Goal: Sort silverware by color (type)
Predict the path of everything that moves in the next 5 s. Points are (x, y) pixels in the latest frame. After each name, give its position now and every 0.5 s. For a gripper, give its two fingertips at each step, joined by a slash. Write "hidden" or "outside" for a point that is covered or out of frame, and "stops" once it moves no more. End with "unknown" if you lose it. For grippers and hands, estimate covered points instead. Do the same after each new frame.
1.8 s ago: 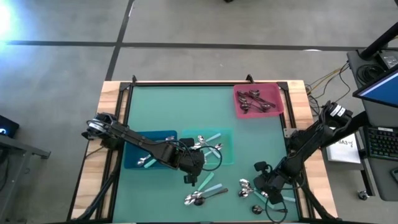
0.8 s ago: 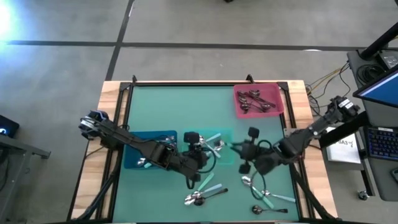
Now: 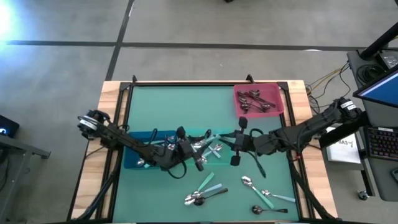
green-handled spoon: (210, 139) (202, 146) (203, 146) (201, 147) (158, 143) (147, 150) stops
green-handled spoon: (257, 192) (257, 192) (257, 192) (257, 192) (257, 192) (257, 192) (257, 192) (257, 192) (257, 192) (259, 190) (245, 180)
robot's left gripper: (209, 136)/(211, 141) (212, 141)/(214, 146) (213, 143)/(213, 144) (214, 145)/(214, 146) (188, 142)/(188, 143) (150, 146)/(151, 147) (143, 150)/(146, 155) (161, 160)/(163, 167) (169, 163)/(171, 170) (167, 160)/(170, 168) (174, 165)/(176, 172)
robot's right gripper: (218, 138)/(218, 137) (211, 148)/(211, 146) (212, 146)/(212, 144) (212, 149)/(212, 144) (223, 153)/(224, 143) (242, 164)/(244, 157) (252, 171)/(256, 165) (258, 190)/(262, 184) (255, 194)/(258, 187) (257, 188)/(258, 186) (245, 180)/(245, 179)

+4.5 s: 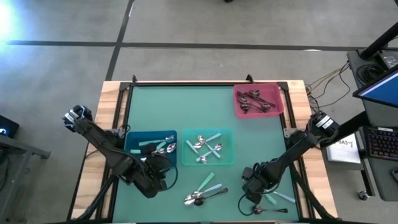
green-handled spoon: (259, 190) (245, 180) (231, 177) (216, 175) (200, 171) (176, 159) (155, 156) (155, 158) (156, 159) stops
robot's left gripper: (167, 160)/(170, 168) (174, 165)/(176, 172) (199, 168)/(200, 176) (204, 164)/(206, 172) (206, 166)/(207, 170) (202, 166)/(203, 167) (162, 150)/(162, 151) (148, 150)/(149, 152) (150, 149)/(153, 158) (163, 151)/(166, 161) (171, 147)/(174, 157)
robot's right gripper: (257, 188)/(258, 186) (245, 180)/(245, 179) (213, 169)/(213, 169) (201, 169)/(201, 169) (199, 170)/(199, 169) (209, 170)/(209, 163) (242, 169)/(244, 162) (264, 178)/(267, 172) (279, 191)/(282, 186) (276, 193)/(279, 189) (275, 189)/(277, 187)

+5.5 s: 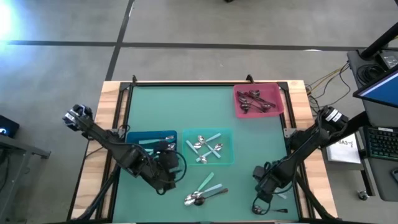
blue-handled spoon: (272, 189) hidden (213, 172) (207, 174) (205, 173) (206, 163) (206, 150) stops
robot's left gripper: (179, 158)/(182, 168) (195, 168)/(195, 179) (202, 164)/(203, 175) (205, 164)/(207, 175) (207, 173)/(207, 175) (209, 167)/(209, 169) (201, 146)/(201, 147) (196, 142)/(199, 149) (202, 144)/(204, 153) (207, 144)/(208, 152) (205, 148)/(206, 156)
robot's right gripper: (269, 188)/(269, 188) (235, 175)/(235, 175) (211, 169)/(211, 168) (204, 174)/(204, 174) (203, 174)/(203, 174) (212, 173)/(211, 168) (242, 186)/(243, 181) (260, 207)/(261, 202) (269, 220)/(270, 215) (267, 214)/(268, 210) (268, 210)/(268, 210)

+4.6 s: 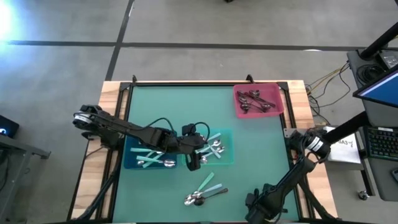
black spoon: (269, 210) (271, 212) hidden (222, 153) (213, 155) (206, 157) (206, 155) (207, 148) (214, 122) (224, 109) (246, 102)
robot's left gripper: (207, 144)/(208, 152) (203, 150)/(204, 158) (193, 162)/(193, 171) (208, 161)/(209, 169) (209, 153)/(211, 161) (210, 157)/(210, 158) (210, 156)/(210, 157) (211, 153)/(211, 154) (216, 124)/(216, 124) (224, 110)/(224, 111) (249, 102)/(249, 103)
robot's right gripper: (267, 214)/(268, 209) (268, 210)/(268, 210) (249, 190)/(249, 190) (218, 151)/(218, 151) (207, 156)/(207, 156) (206, 158)/(206, 158) (216, 157)/(216, 152) (228, 143)/(229, 137) (234, 128)/(236, 123) stops

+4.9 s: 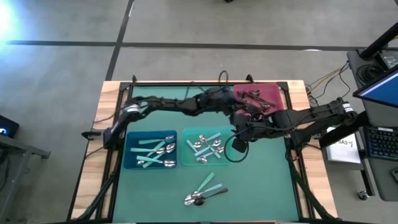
black spoon: (246, 102) (249, 103) (252, 103) stops
robot's left gripper: (245, 104)/(245, 105) (251, 97)/(251, 97) (243, 96)/(245, 99) (244, 108)/(245, 113) (231, 123)/(231, 127) (221, 117)/(221, 122) (219, 114)/(220, 119) (213, 113)/(213, 118) (201, 120)/(203, 124) (200, 148)/(200, 153) (200, 163)/(201, 169)

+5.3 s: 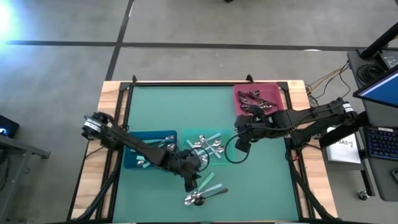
green-handled spoon: (200, 189) (200, 189) (200, 189) (200, 189) (200, 189) (200, 189) (199, 188) (198, 186) (201, 182) (207, 178) (210, 176)
robot's left gripper: (200, 171)/(201, 176) (199, 178)/(200, 183) (202, 179)/(204, 183) (200, 183)/(202, 187) (196, 185)/(199, 191) (199, 184)/(202, 190) (198, 182)/(201, 188) (197, 180)/(199, 184) (201, 186)/(201, 187) (218, 187)/(218, 188) (203, 163)/(203, 165)

